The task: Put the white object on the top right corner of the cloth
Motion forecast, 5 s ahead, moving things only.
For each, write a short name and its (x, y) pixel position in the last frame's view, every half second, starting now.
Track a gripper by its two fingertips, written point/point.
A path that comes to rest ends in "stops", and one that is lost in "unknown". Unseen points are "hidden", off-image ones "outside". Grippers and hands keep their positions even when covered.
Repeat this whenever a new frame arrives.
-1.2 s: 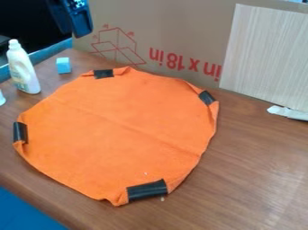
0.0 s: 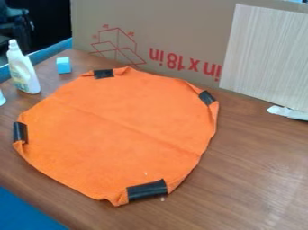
white detergent bottle: (24, 70) (24, 70) (25, 70) (29, 68) (36, 66) (51, 59) (89, 59) (135, 75) (162, 89) (175, 97) (178, 97)
black robot gripper: (0, 53)/(26, 49) (4, 58)/(34, 51) (8, 63)/(42, 54) (15, 64)/(42, 57) (23, 60)/(43, 56) (36, 51)/(56, 50) (74, 49)/(93, 48) (120, 65)/(140, 66) (146, 80)/(168, 80) (159, 88)/(183, 87) (159, 86)/(187, 84)

